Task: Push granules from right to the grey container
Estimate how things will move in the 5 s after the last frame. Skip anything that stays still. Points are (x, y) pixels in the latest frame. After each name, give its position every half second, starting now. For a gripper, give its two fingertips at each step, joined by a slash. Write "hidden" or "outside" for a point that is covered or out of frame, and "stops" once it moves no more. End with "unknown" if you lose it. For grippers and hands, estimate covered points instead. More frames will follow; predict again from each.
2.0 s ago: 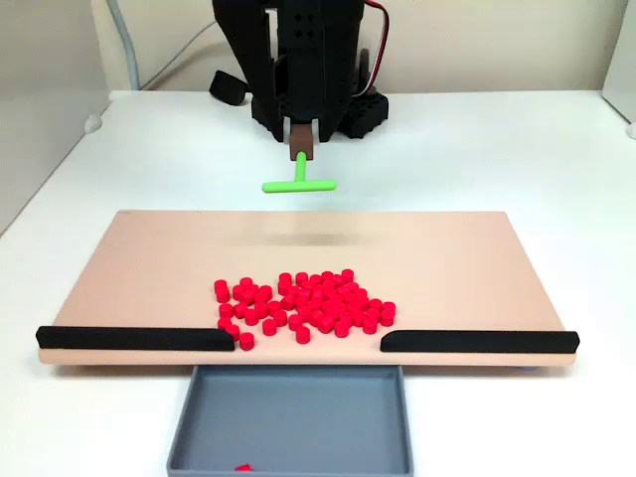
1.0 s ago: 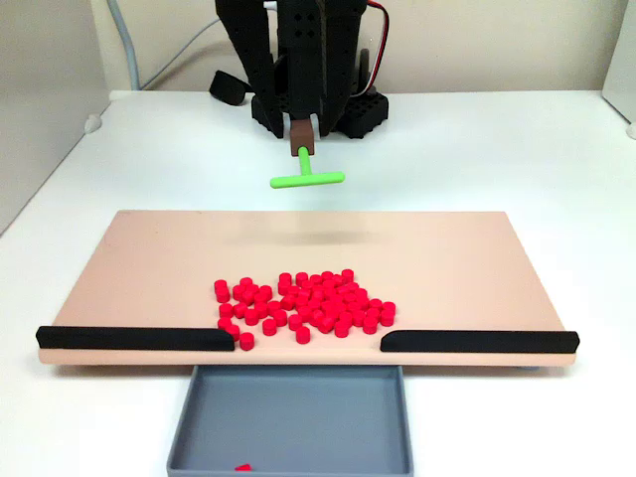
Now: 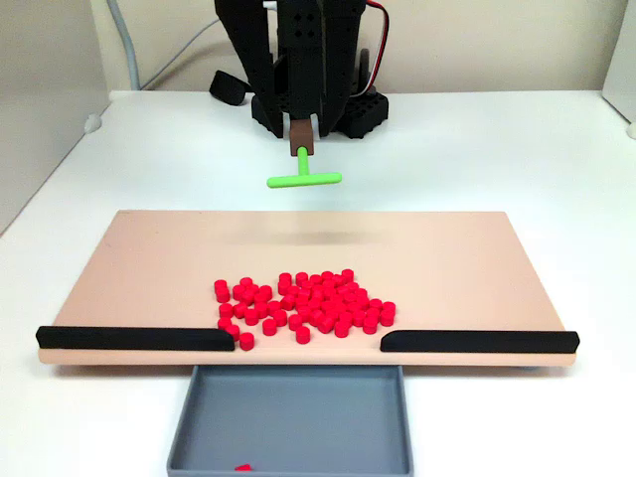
green T-shaped pusher with brown handle: (303, 159) (304, 159) (278, 159) (200, 150) (183, 162) (137, 196) (130, 234) (138, 258) (140, 275) (149, 278) (159, 280)
gripper: (287, 131)/(302, 131) (289, 131)/(304, 131) (275, 133)/(290, 133) (184, 127)/(198, 126) (144, 148)/(155, 143) (95, 185)/(106, 178) (85, 224)/(96, 216) (88, 250)/(99, 242) (89, 271)/(100, 262) (98, 275)/(109, 266) (109, 278)/(119, 269)

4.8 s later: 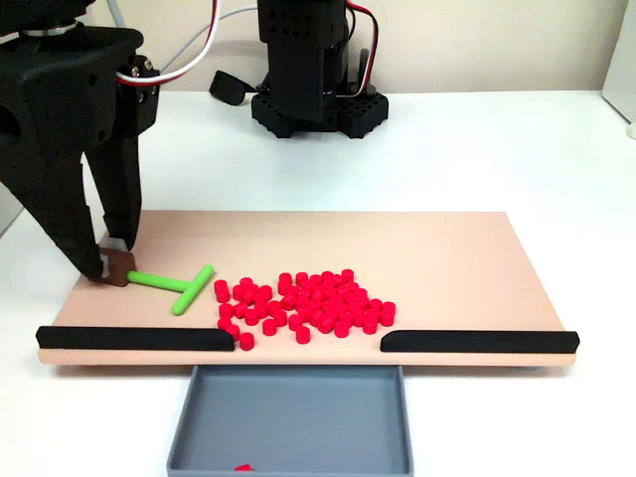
green T-shaped pusher with brown handle: (154, 279) (166, 282) (175, 284) (178, 284) (183, 286) (184, 287) (183, 288) (187, 290) (193, 292) (200, 293) (204, 295)
red cylindrical granule: (246, 341) (246, 341) (246, 341) (246, 341) (246, 341) (246, 341) (246, 341) (246, 341) (246, 341) (248, 344) (228, 423)
gripper: (102, 276)/(113, 266) (111, 279)/(122, 268) (121, 281)/(131, 271) (126, 283)/(136, 272) (128, 283)/(137, 273) (131, 284)/(141, 274) (131, 284)/(142, 273) (135, 285)/(145, 275) (143, 286)/(154, 277) (147, 288)/(159, 277) (152, 288)/(163, 279)

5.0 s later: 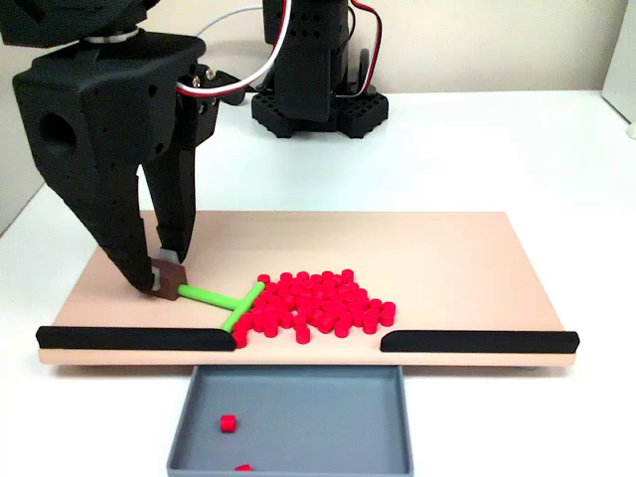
green T-shaped pusher with brown handle: (204, 295) (212, 297) (217, 298) (222, 299) (228, 299) (208, 273) (202, 200) (262, 147) (299, 140) (320, 131) (322, 130)
red cylindrical granule: (228, 423) (225, 441) (225, 439) (228, 428) stops
red cylindrical granule: (240, 339) (242, 344) (243, 411) (242, 441) stops
red cylindrical granule: (271, 329) (278, 333) (282, 337) (286, 340) (277, 390) (273, 421) (274, 424) stops
gripper: (152, 288)/(163, 279) (160, 290)/(171, 280) (166, 292)/(177, 282) (171, 293)/(181, 283) (180, 294)/(190, 284) (156, 281)/(167, 272) (165, 179)/(183, 175) (258, 118)/(275, 118) (296, 114)/(313, 115) (311, 107)/(327, 107) (310, 107)/(325, 108)

